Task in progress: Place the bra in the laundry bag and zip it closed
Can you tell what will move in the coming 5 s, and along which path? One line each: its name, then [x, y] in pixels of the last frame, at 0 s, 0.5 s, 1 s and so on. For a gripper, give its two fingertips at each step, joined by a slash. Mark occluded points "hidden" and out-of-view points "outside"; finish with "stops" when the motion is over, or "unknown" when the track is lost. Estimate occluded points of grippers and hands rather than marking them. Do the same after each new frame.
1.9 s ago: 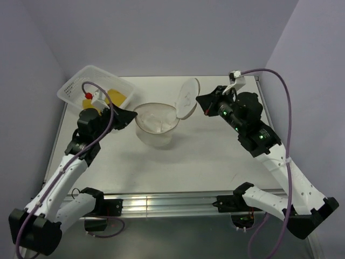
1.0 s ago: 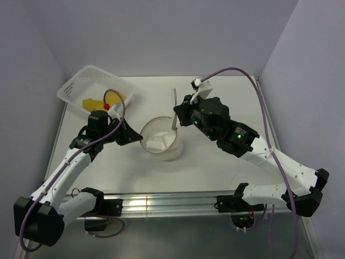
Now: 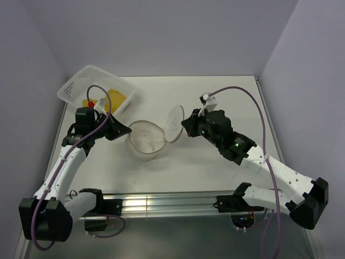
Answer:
yellow bra: [106, 103] [106, 103] [106, 103] [106, 103] [106, 103] [107, 101] [119, 65] [158, 83] [206, 104] stops
robot's left gripper: [130, 130]/[130, 130] [119, 131]/[124, 127] [106, 101]/[114, 96] [99, 99]/[108, 94] [107, 106]/[116, 102] [112, 100]/[112, 100] [110, 62]/[110, 62] [168, 50]/[168, 50] [184, 97]/[200, 98] [148, 94]/[164, 96] [138, 123]/[154, 128]
robot's right gripper: [182, 122]/[182, 122] [181, 123]/[188, 123] [180, 123]/[192, 122] [183, 129]/[194, 128] [180, 131]/[190, 130] [179, 133]/[189, 131] [179, 131]/[189, 129] [188, 125]/[198, 124] [199, 123]/[204, 123] [198, 115]/[199, 115] [182, 104]/[193, 103]

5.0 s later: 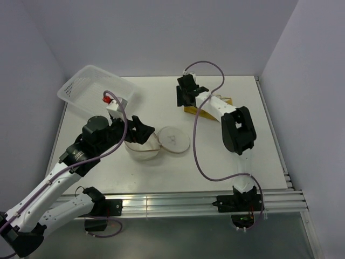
yellow bra: [205, 104] [205, 103] [214, 90] [214, 83] [201, 97] [200, 96] [196, 95] [194, 97] [184, 102] [166, 126] [162, 154]
robot's left gripper: [138, 123]/[154, 128] [136, 123]/[152, 129] [157, 127]/[170, 132] [178, 119]/[193, 130] [174, 115]/[192, 127] [176, 117]/[193, 131] [179, 111]/[197, 125] [185, 117]/[185, 117] [173, 103]/[173, 103] [167, 119]/[167, 119] [167, 152]/[167, 152]
robot's right gripper: [182, 104]/[193, 103] [189, 103]/[189, 103] [219, 64]/[219, 64] [211, 67]/[211, 67] [204, 78]/[204, 78] [198, 80]/[198, 80] [196, 84]/[196, 84] [198, 85]/[198, 85] [191, 118]/[195, 116] [190, 131]/[202, 121] [169, 146]/[173, 123]

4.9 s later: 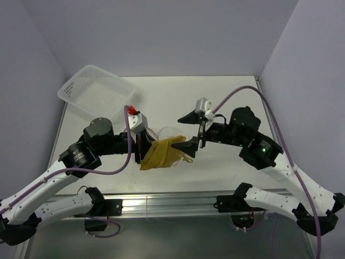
white mesh laundry bag: [153, 142] [153, 142] [153, 142] [153, 142] [153, 142] [153, 142] [153, 142] [153, 141] [150, 138] [153, 145] [159, 148]
yellow bra: [162, 153] [164, 156] [164, 154] [172, 147] [166, 128] [154, 123] [142, 129] [144, 138] [143, 133] [147, 141] [151, 143]
robot's left gripper: [167, 150]/[167, 150] [169, 154]/[169, 154] [168, 154]/[168, 154] [160, 135]/[169, 152] [126, 114]/[144, 114] [117, 142]/[129, 137] [126, 139]/[126, 139] [126, 138]/[127, 138] [128, 137]/[128, 137] [132, 132]/[132, 132] [140, 136]/[140, 136]
robot's right gripper: [171, 144]/[177, 121] [172, 168]/[169, 145] [168, 167]/[165, 150] [171, 146]/[171, 145] [170, 131]/[171, 131] [150, 119]/[150, 119] [139, 132]/[139, 132] [143, 143]/[143, 142] [142, 137]/[143, 137] [144, 147]/[144, 147] [147, 144]/[148, 144]

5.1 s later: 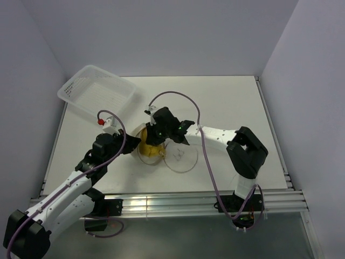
white mesh laundry bag: [161, 149] [153, 138] [157, 139] [159, 140] [160, 140] [160, 139] [162, 137] [165, 134] [161, 134] [165, 130] [167, 126]
yellow bra: [152, 143] [152, 138] [152, 137] [152, 138] [152, 138] [154, 137] [158, 135] [164, 134] [163, 137] [165, 134] [167, 132]
robot's left gripper: [140, 139]/[140, 139] [142, 139]/[142, 139] [140, 139]/[140, 139] [139, 141]/[139, 140] [139, 141]/[139, 141] [141, 141]/[141, 140] [146, 131]/[146, 131] [148, 132]/[148, 131] [148, 131]/[148, 131] [150, 124]/[150, 124] [154, 115]/[155, 115]
robot's right gripper: [147, 142]/[148, 142] [140, 139]/[150, 139] [143, 132]/[159, 129] [183, 126]/[186, 126] [188, 135]/[196, 138] [195, 125]/[195, 125] [181, 115]/[181, 115] [183, 113]/[183, 113] [158, 127]/[170, 123] [180, 121]/[192, 125] [181, 124]/[183, 126]

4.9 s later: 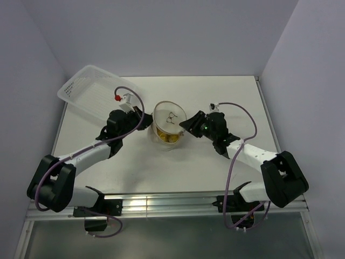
robot's left gripper: [155, 117]/[155, 117] [137, 121]/[147, 116] [168, 145]/[172, 145] [177, 145]/[183, 144] [178, 142]/[183, 141] [175, 145]/[180, 144] [174, 145]/[179, 143] [173, 145]/[179, 143] [173, 147]/[179, 144] [173, 148]/[179, 145] [176, 148]/[179, 146]
robot's right gripper: [180, 123]/[183, 126] [180, 126]/[181, 128] [178, 127]/[179, 128] [178, 128]/[178, 128] [177, 130]/[177, 131] stops

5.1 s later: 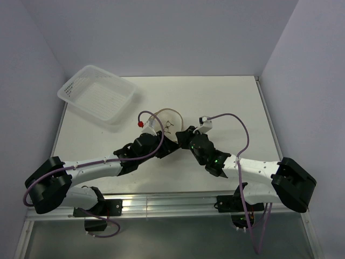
robot's left gripper: [176, 147]/[179, 145] [175, 145]/[178, 144] [174, 145]/[175, 144] [161, 143]/[162, 143] [155, 142]/[156, 142] [163, 138]/[163, 138] [163, 139]/[164, 139] [154, 136]/[154, 136] [148, 136]/[148, 136] [158, 136]/[158, 136] [162, 137]/[162, 137]
robot's right gripper: [177, 133]/[178, 133] [177, 133]/[178, 133] [177, 133]/[178, 133] [178, 129]/[178, 129] [166, 114]/[174, 115] [175, 133]/[183, 134] [170, 134]/[171, 134] [175, 128]/[175, 128] [176, 115]/[180, 116] [173, 135]/[180, 137] [168, 133]/[172, 135]

